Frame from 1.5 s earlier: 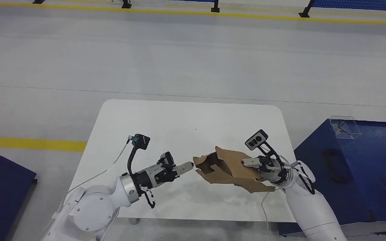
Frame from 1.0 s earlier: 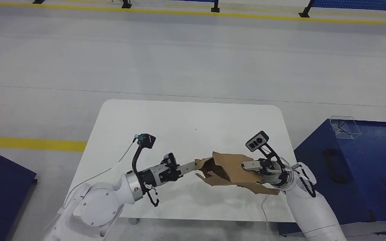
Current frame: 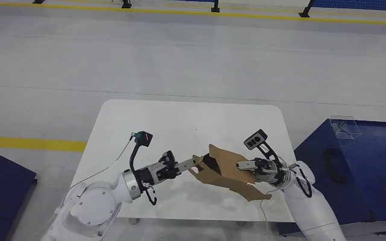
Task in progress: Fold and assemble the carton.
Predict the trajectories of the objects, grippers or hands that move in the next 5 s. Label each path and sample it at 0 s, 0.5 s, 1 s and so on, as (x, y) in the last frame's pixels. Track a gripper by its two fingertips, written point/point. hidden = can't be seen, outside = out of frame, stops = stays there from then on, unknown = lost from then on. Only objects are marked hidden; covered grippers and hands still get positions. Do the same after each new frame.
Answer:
brown cardboard carton: (228, 171) (230, 168) (233, 166) (235, 167) (234, 171) (233, 151) (217, 166) (213, 175) (212, 179) (216, 175) (220, 172)
robot's left gripper: (176, 157)/(194, 162) (178, 157)/(197, 161) (179, 157)/(199, 160) (178, 156)/(198, 157) (159, 141)/(182, 143) (132, 129)/(158, 151) (148, 146)/(178, 179) (160, 146)/(190, 176) (167, 149)/(196, 180) (168, 151)/(196, 182) (132, 130)/(161, 153)
robot's right gripper: (236, 165)/(236, 166) (237, 165)/(236, 165) (241, 164)/(241, 164) (243, 164)/(243, 165) (243, 164)/(243, 165) (243, 142)/(243, 143) (224, 165)/(224, 165) (220, 172)/(219, 172) (215, 178)/(214, 178) (210, 177)/(210, 177) (227, 159)/(227, 160)

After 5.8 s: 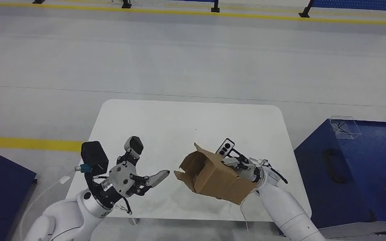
brown cardboard carton: (215, 177) (213, 187) (216, 188) (218, 184) (210, 192) (207, 188) (206, 189) (209, 190) (211, 188) stops
robot's left gripper: (141, 138)/(169, 175) (149, 143)/(180, 177) (146, 140)/(177, 169) (146, 150)/(174, 184) (158, 155)/(185, 193) (157, 152)/(186, 187) (151, 150)/(180, 183) (164, 156)/(192, 191) (120, 130)/(151, 152) (149, 142)/(178, 175) (157, 153)/(184, 191)
robot's right gripper: (222, 162)/(222, 162) (217, 173)/(217, 174) (223, 174)/(223, 174) (225, 170)/(225, 170) (215, 179)/(215, 180) (212, 183)/(212, 184) (207, 186)/(207, 186) (210, 187)/(210, 188) (220, 166)/(220, 167) (215, 170)/(214, 170) (212, 174)/(211, 175)

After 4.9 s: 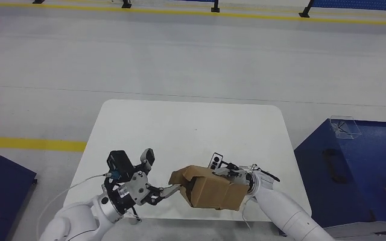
brown cardboard carton: (212, 189) (210, 189) (209, 190) (208, 191) (208, 192) (208, 194) (206, 179) (204, 160) (206, 177) (193, 174) (193, 174)
robot's left gripper: (154, 151)/(181, 188) (141, 139)/(169, 168) (149, 143)/(176, 173) (160, 155)/(185, 191) (170, 160)/(194, 196) (137, 142)/(162, 169) (126, 138)/(151, 162) stops
robot's right gripper: (213, 173)/(213, 173) (212, 172)/(212, 173) (211, 173)/(211, 174) (208, 177)/(208, 178) (204, 183)/(204, 184) (208, 178)/(208, 178) (210, 148)/(210, 149) (209, 160)/(208, 160) (214, 182)/(213, 182) (213, 172)/(195, 164) (236, 129)/(221, 143)

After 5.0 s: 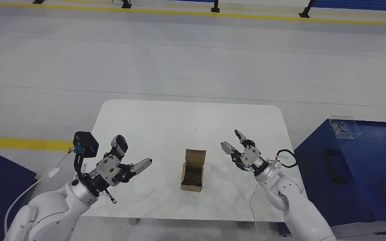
robot's left gripper: (126, 138)/(151, 162) (126, 138)/(151, 162) (138, 144)/(168, 169) (154, 144)/(178, 170) (166, 146)/(187, 174) (167, 146)/(189, 173) (163, 145)/(186, 170) (165, 147)/(188, 173) (168, 144)/(193, 169) (177, 143)/(196, 167) (180, 148)/(193, 165)
robot's right gripper: (236, 129)/(221, 143) (233, 136)/(229, 141) (238, 133)/(224, 153) (211, 157)/(226, 161) (205, 166)/(224, 167) (198, 170)/(218, 169) (195, 171)/(216, 168) (194, 166)/(216, 161) (192, 162)/(213, 158) (204, 156)/(217, 158) (212, 158)/(223, 161)

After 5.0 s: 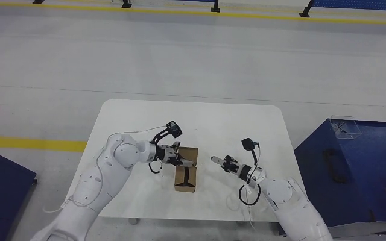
brown cardboard carton: (186, 174) (187, 174) (188, 166) (186, 163) (184, 164) (188, 166) (192, 169) (191, 172) stops
robot's left gripper: (180, 148)/(193, 165) (186, 155)/(188, 157) (186, 152)/(186, 152) (177, 151)/(177, 151) (173, 150)/(185, 163) (182, 156)/(199, 184) (189, 160)/(204, 191) (190, 161)/(206, 193) stops
robot's right gripper: (212, 158)/(223, 161) (211, 159)/(223, 162) (211, 156)/(224, 158) (207, 158)/(225, 157) (205, 159)/(224, 159) (205, 162)/(227, 160) (202, 165)/(225, 162) (205, 161)/(226, 158) (200, 170)/(222, 162) (197, 170)/(219, 162) (198, 166)/(220, 160)

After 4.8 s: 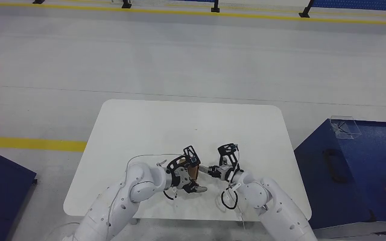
robot's left gripper: (191, 162)/(207, 192) (191, 159)/(207, 189) (182, 151)/(201, 179) (179, 150)/(193, 183) (177, 150)/(184, 185) (181, 154)/(181, 189) (172, 150)/(170, 183) (176, 151)/(174, 183) (183, 156)/(179, 188) (184, 163)/(181, 185) (187, 168)/(183, 190)
robot's right gripper: (198, 168)/(220, 161) (194, 168)/(216, 161) (192, 169)/(215, 162) (198, 161)/(219, 157) (199, 160)/(220, 157) (203, 157)/(224, 157) (207, 156)/(231, 157) stops

